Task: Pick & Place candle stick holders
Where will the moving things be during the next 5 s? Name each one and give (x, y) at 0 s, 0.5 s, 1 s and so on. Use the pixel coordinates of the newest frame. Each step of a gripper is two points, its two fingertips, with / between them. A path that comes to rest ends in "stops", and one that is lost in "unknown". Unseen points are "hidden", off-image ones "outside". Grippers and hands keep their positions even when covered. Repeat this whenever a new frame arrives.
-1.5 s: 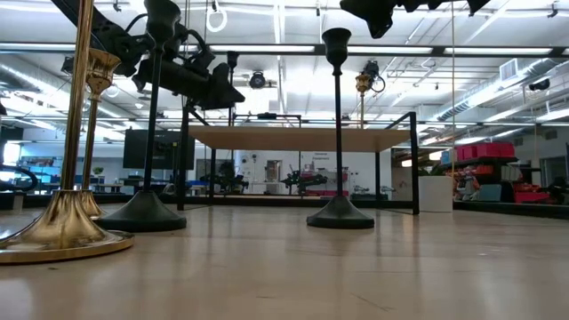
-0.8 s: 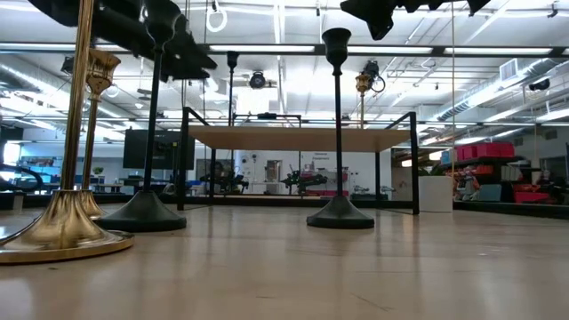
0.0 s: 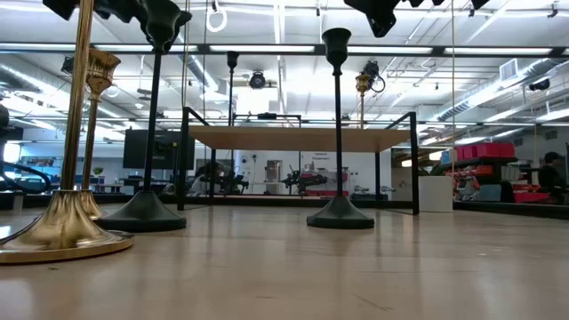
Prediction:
black candlestick holder: (151, 117) (151, 117) (151, 117) (151, 117) (151, 117) (151, 117) (151, 116) (156, 106) (167, 84) (178, 66) (187, 50)
robot's left gripper: (192, 15)/outside (162, 17)/outside (153, 24)/outside (162, 43)/(139, 10) (178, 63)/(163, 38) (180, 68)/(170, 53) (174, 62)/(173, 60) (181, 57)/(180, 55) (189, 37)/(188, 35) outside outside

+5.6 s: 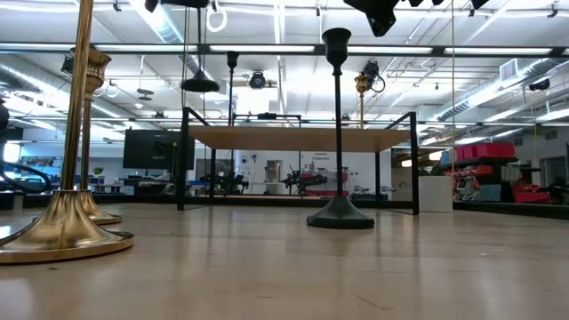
black candlestick holder: (199, 30) (219, 63) (223, 76) (226, 83) stops
robot's left gripper: (208, 5)/(209, 4) (227, 38)/(228, 37) (230, 51)/(231, 50) (234, 62)/(235, 61) (235, 64)/(236, 63) (235, 64)/(236, 63) (234, 65)/(236, 63) (230, 70)/(233, 67) (231, 69)/(235, 64) (226, 61)/(231, 54) (204, 37)/(205, 25)

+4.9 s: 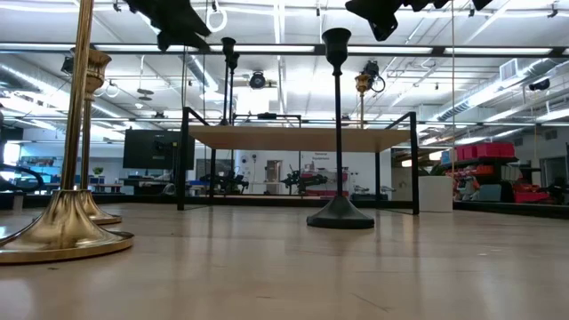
black candlestick holder: (339, 130) (339, 130) (339, 130) (339, 130) (339, 130) (339, 130) (339, 130) (337, 129) (325, 117) (266, 43) (220, 20)
robot's left gripper: (209, 45)/(211, 34) outside outside (289, 28)/(290, 8) (309, 61)/(316, 46) (336, 77)/(348, 63) (347, 85)/(360, 71) (355, 77)/(356, 75) (348, 66)/(349, 64) (286, 0)/outside outside
robot's right gripper: outside/(349, 7) outside/(349, 7) outside/(352, 11) outside/(362, 10) outside/(363, 7) outside/(363, 8) outside/(362, 12) stops

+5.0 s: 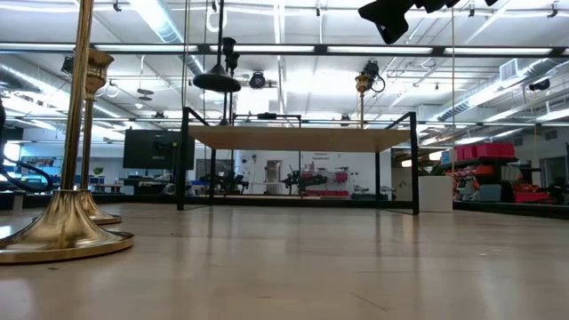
black candlestick holder: (220, 20) (218, 39) (220, 52) (220, 64) (221, 70) (224, 70) (223, 71) (223, 72) (221, 74) stops
robot's left gripper: outside (230, 9)/(231, 8) (232, 24)/(233, 23) (235, 29)/(236, 28) (237, 43)/(237, 42) (239, 45)/(239, 44) (237, 48)/(238, 47) (233, 53)/(233, 52) (232, 53)/(233, 53) (232, 53)/(233, 52) (228, 60)/(231, 58)

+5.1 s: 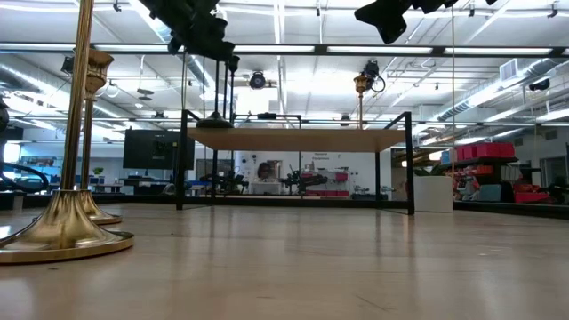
gold candlestick holder: (86, 136) (86, 136) (86, 136) (86, 136) (86, 136) (86, 136) (86, 136) (86, 136) (92, 136) (98, 124) (159, 74)
robot's left gripper: (227, 59)/(230, 57) (225, 54)/(229, 50) (201, 54)/(207, 46) (177, 24)/outside (128, 6)/outside (64, 14)/outside (59, 82)/(45, 68) (97, 123)/(101, 124) (111, 139)/(113, 140) (120, 129)/(120, 129) (165, 3)/(165, 3)
robot's right gripper: outside/(359, 16) outside/(359, 16) outside/(359, 16) outside/(359, 17) outside/(358, 12) outside/(357, 4) outside/(355, 2) outside/(355, 1) outside/(355, 0) outside/(350, 12) outside/(348, 19)

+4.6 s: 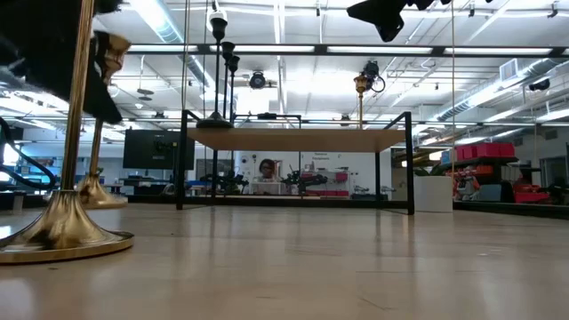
gold candlestick holder: (99, 122) (169, 67) (238, 12) (289, 7) (322, 11) (337, 11) (338, 11) (338, 11) (343, 12) (358, 12) (360, 12)
robot's left gripper: (121, 122)/(121, 122) outside outside outside outside outside outside outside outside outside outside
robot's right gripper: outside/(351, 12) outside/(348, 20) outside/(346, 12) outside/(337, 3) outside/(337, 6) outside/(317, 3) outside/(311, 1) outside outside (338, 16)/(338, 16) (344, 28)/(344, 29)

